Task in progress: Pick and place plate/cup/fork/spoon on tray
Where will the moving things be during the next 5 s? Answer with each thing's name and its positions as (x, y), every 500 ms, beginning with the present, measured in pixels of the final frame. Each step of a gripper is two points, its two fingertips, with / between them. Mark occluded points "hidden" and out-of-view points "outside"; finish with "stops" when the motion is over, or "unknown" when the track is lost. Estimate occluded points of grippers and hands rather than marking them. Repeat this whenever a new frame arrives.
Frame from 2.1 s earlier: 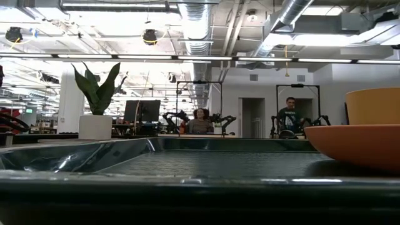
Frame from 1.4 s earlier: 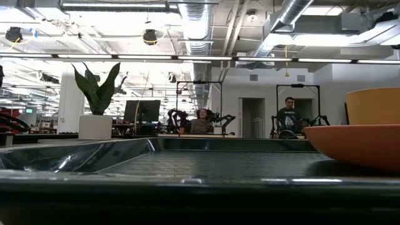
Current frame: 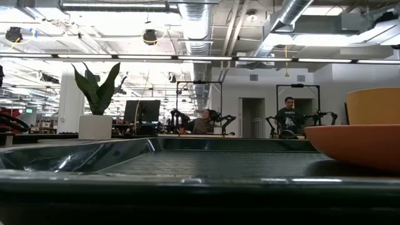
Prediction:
robot's right gripper: outside outside outside outside outside outside outside outside outside outside (230, 47)/(230, 47)

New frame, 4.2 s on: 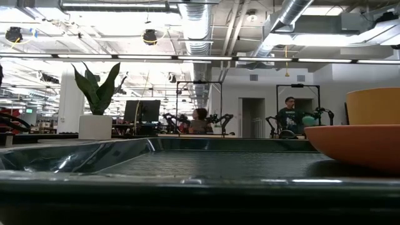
fork with pink handle: hidden hidden (246, 90) (236, 140) (246, 154) (249, 162) stops
robot's left gripper: outside outside outside outside outside outside outside (99, 48)/(105, 35) (15, 103)/(9, 97) outside outside
robot's right gripper: outside (252, 25)/(252, 25) (223, 69)/(223, 69) (215, 103)/(215, 103) (220, 122)/(221, 125) (225, 128)/(229, 135) (230, 94)/(232, 104) (243, 9)/(242, 23) (249, 35)/(247, 46) (253, 26)/(251, 39) (251, 24)/(250, 38)

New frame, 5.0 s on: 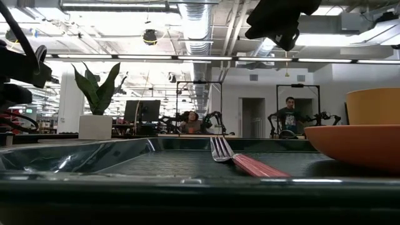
robot's left gripper: outside (30, 126)/(30, 125) outside outside outside outside outside outside outside outside outside
robot's right gripper: (251, 24)/(250, 38) outside/(246, 11) outside outside outside outside outside outside outside outside outside

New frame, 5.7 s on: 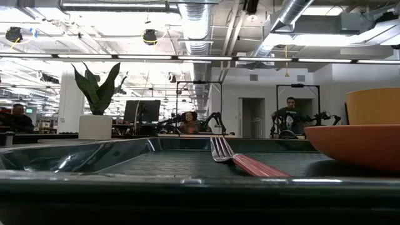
spoon with wooden handle: hidden hidden hidden (167, 142) (177, 150) (187, 157) (191, 159) stops
robot's left gripper: outside outside outside outside outside outside outside outside outside outside (102, 7)/outside
robot's right gripper: outside (235, 11)/(235, 11) (186, 52)/(186, 52) (179, 101)/(179, 101) (187, 120)/(189, 122) (190, 125)/(196, 132) (197, 55)/(204, 71) outside outside (325, 13)/(316, 31) (320, 18)/(311, 34)

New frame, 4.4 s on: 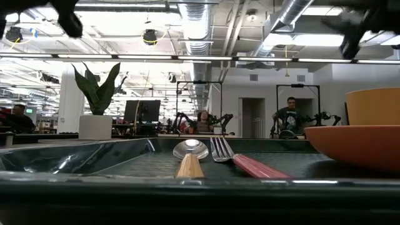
robot's left gripper: outside (101, 3)/outside (105, 21)/(99, 5) (106, 30)/(100, 15) (105, 43)/(100, 30) (103, 59)/(98, 49) stops
robot's right gripper: (328, 6)/(320, 24) (322, 16)/(312, 33) (318, 27)/(310, 42) (315, 55)/(309, 68) stops

